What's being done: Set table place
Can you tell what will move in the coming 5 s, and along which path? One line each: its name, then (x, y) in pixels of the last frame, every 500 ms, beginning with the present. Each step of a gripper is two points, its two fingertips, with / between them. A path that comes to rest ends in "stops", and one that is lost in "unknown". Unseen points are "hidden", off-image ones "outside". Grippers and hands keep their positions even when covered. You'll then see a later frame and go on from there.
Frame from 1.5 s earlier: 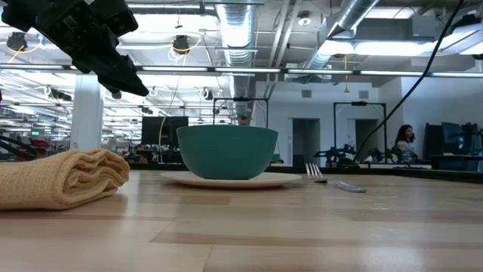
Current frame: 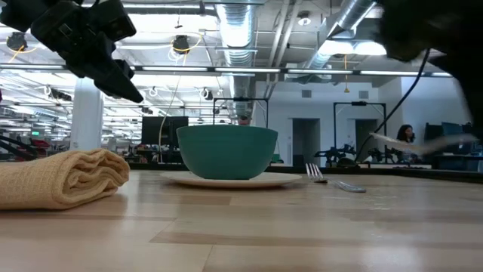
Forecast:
metal spoon: (424, 144) (334, 69) (279, 43) (258, 51) (247, 74) (251, 109) (250, 117) (248, 124) (245, 129) (244, 133) (244, 133)
robot's left gripper: (142, 99)/(135, 92) (129, 113)/(120, 108) (127, 115)/(118, 110) (126, 116)/(117, 111) (124, 118)/(115, 114) (121, 120)/(111, 117) (119, 122)/(108, 119) (119, 122)/(108, 120) (118, 123)/(107, 120) (126, 104)/(117, 100) (139, 57)/(136, 50)
robot's right gripper: outside (305, 62)/(309, 64) (269, 49)/(273, 52) (258, 52)/(262, 56) (237, 81)/(242, 84) (244, 108)/(249, 111) (246, 119)/(252, 122) (245, 119)/(252, 122) (242, 116)/(253, 122) (283, 47)/(289, 53) (322, 9)/(324, 15)

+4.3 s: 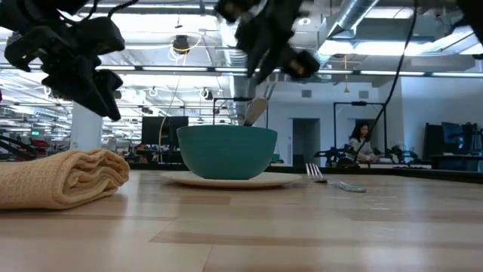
robot's left gripper: (119, 119)/(108, 116) (136, 73)/(131, 67) (140, 47)/(138, 40) (136, 44)/(136, 38) (121, 52)/(118, 44) (122, 64)/(118, 56) (122, 61)/(118, 53) (114, 32)/(100, 21) (120, 45)/(108, 34) (121, 53)/(110, 43) (120, 58)/(109, 49)
robot's right gripper: (248, 79)/(257, 87) (313, 9)/(316, 12) (319, 13)/(315, 22) (345, 53)/(341, 59) (368, 41)/(361, 47) (367, 52)/(361, 59) (371, 49)/(365, 55) (375, 43)/(369, 50) (374, 51)/(369, 57) (377, 59)/(372, 65) (374, 72)/(371, 76)

